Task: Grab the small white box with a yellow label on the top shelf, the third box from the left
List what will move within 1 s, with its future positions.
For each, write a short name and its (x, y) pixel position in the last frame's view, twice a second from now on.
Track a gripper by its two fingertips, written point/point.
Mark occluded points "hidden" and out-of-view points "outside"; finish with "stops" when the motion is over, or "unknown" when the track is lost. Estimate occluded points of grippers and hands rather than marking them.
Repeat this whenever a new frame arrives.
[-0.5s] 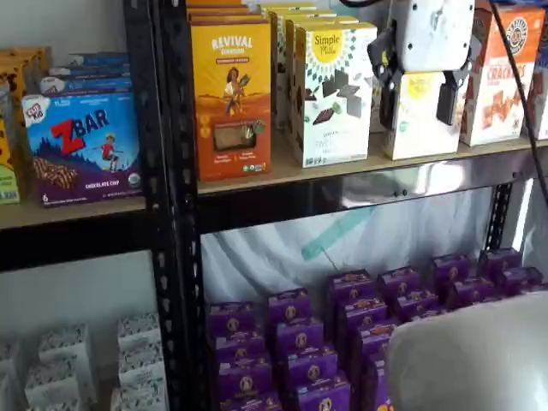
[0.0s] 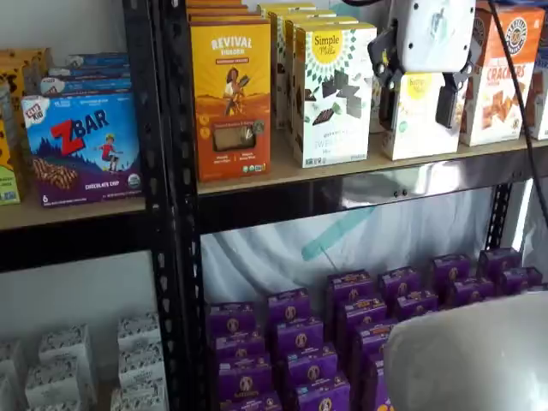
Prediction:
white gripper with black fingers: (388, 128)/(444, 126) (398, 127)/(450, 120) (406, 111)/(455, 100)

